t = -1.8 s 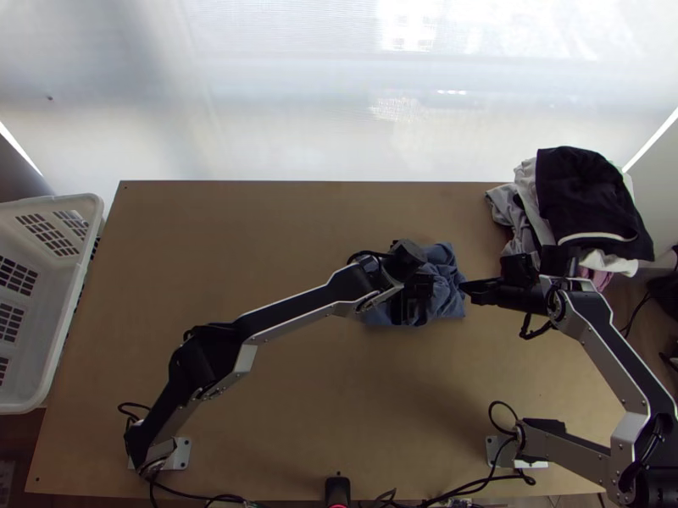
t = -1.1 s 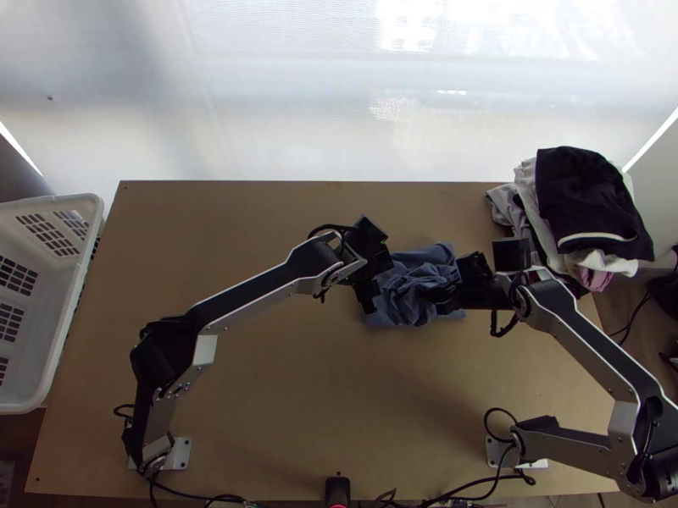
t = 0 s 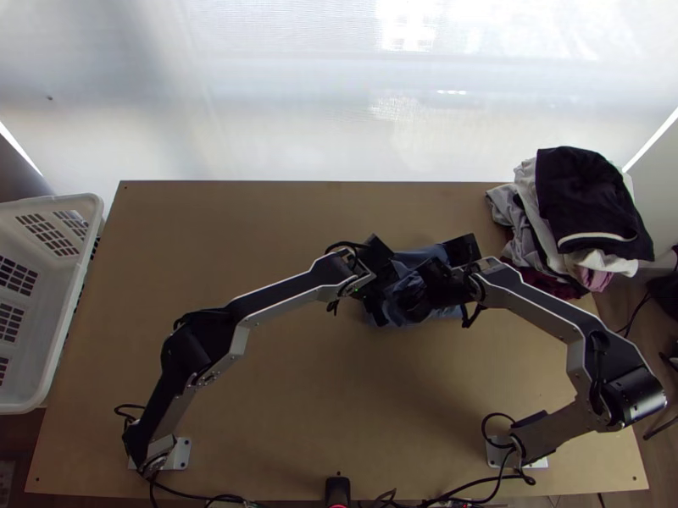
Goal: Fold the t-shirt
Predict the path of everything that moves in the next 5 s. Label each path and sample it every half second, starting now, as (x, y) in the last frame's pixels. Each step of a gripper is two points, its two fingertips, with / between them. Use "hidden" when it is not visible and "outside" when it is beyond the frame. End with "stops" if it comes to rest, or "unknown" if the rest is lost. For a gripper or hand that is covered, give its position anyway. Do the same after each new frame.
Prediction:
blue t-shirt: (414, 286) (416, 283) (433, 287) (430, 288) (430, 288) (430, 288) (430, 288) (430, 288) (432, 287) (435, 284) (432, 281)
robot's left gripper: (381, 296)/(381, 296) (378, 299)/(378, 299) (374, 301)/(374, 301) (366, 291)/(366, 291) (345, 257)/(360, 286) (314, 241)/(332, 273) (294, 231)/(311, 263) (275, 228)/(293, 261) (264, 227)/(283, 260) (262, 226)/(281, 259) (250, 221)/(270, 255)
robot's right gripper: (398, 305)/(398, 305) (438, 270)/(438, 270) (489, 264)/(489, 264) (452, 278)/(452, 278) (416, 296)/(434, 286) (382, 321)/(409, 299) (353, 314)/(381, 291) (344, 307)/(371, 283) (362, 305)/(388, 282) (395, 306)/(419, 286) (401, 302)/(404, 299)

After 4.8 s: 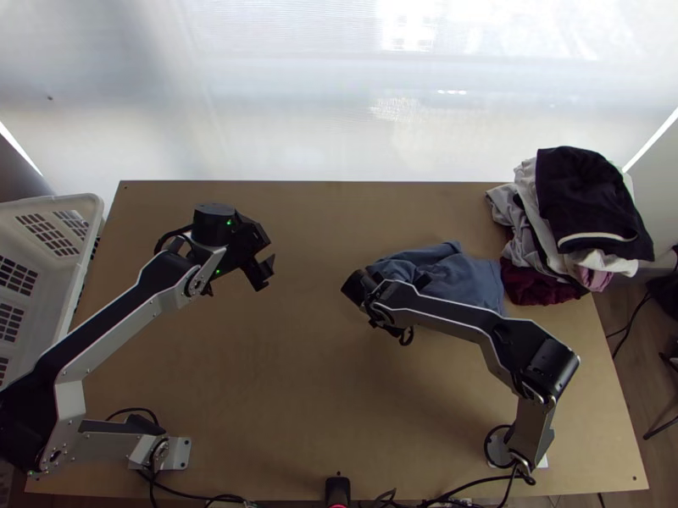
blue t-shirt: (438, 284) (420, 275) (410, 248) (415, 210) (445, 180) (491, 144) (538, 112) (584, 119) (604, 150) (603, 184) (596, 199)
robot's left gripper: (255, 223)/(274, 257) (243, 217)/(263, 252) (235, 213)/(255, 248) (229, 212)/(250, 247) (224, 218)/(247, 254) (221, 224)/(243, 259) (217, 226)/(239, 261) (218, 226)/(239, 261) (219, 228)/(238, 264) (224, 233)/(241, 269) (227, 238)/(243, 275)
robot's right gripper: (408, 301)/(413, 297) (383, 281)/(387, 277) (406, 234)/(411, 231) (417, 193)/(422, 191) (446, 163)/(450, 161) (496, 119)/(502, 119) (555, 93)/(561, 94) (623, 94)/(629, 97) (646, 143)/(651, 147) (645, 206)/(650, 209) (608, 236)/(612, 239)

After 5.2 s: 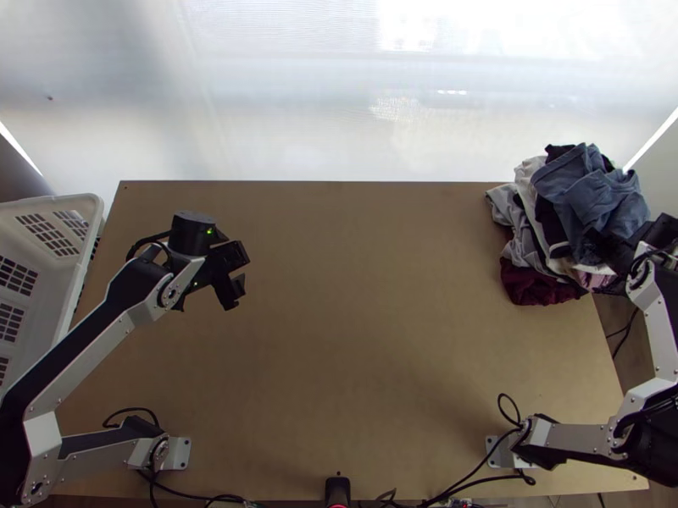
blue t-shirt: (593, 201) (594, 206) (595, 219) (596, 219) (596, 219) (596, 220) (590, 221) (594, 222) stops
robot's left gripper: (226, 240)/(242, 276) (224, 240)/(240, 276) (224, 240)/(240, 277) (222, 244)/(240, 280) (214, 253)/(235, 287) (200, 262)/(224, 295) (197, 266)/(221, 300) (195, 265)/(219, 298) (179, 260)/(214, 285) (178, 283)/(216, 301) (180, 301)/(217, 318)
robot's right gripper: (596, 239)/(607, 247) (589, 226)/(626, 247) (636, 235)/(676, 262) (645, 224)/(654, 230) (618, 195)/(618, 195) (583, 168)/(583, 168) (562, 175)/(562, 175) (556, 174)/(582, 181) (531, 177)/(578, 179) (467, 230)/(513, 221) (452, 270)/(493, 260)

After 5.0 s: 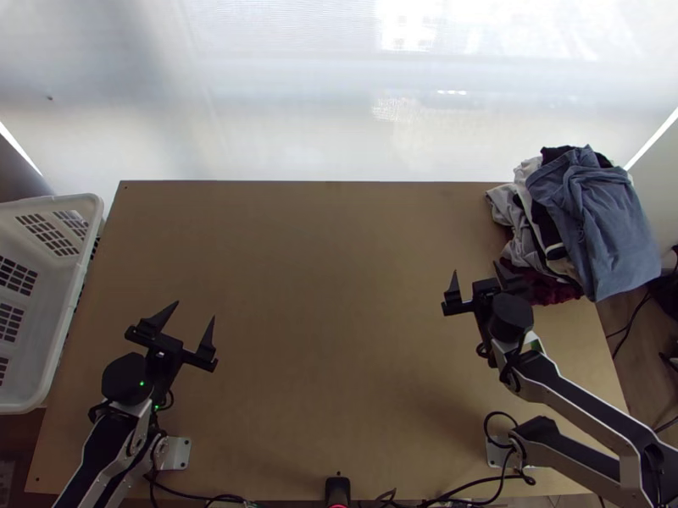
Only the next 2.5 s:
robot's left gripper: (180, 301)/(217, 318) (173, 310)/(211, 327) (175, 312)/(212, 329) stops
robot's right gripper: (452, 270)/(493, 260) (432, 300)/(469, 281) (444, 322)/(479, 300) (458, 329)/(495, 309) (486, 317)/(530, 305) (488, 317)/(533, 305)

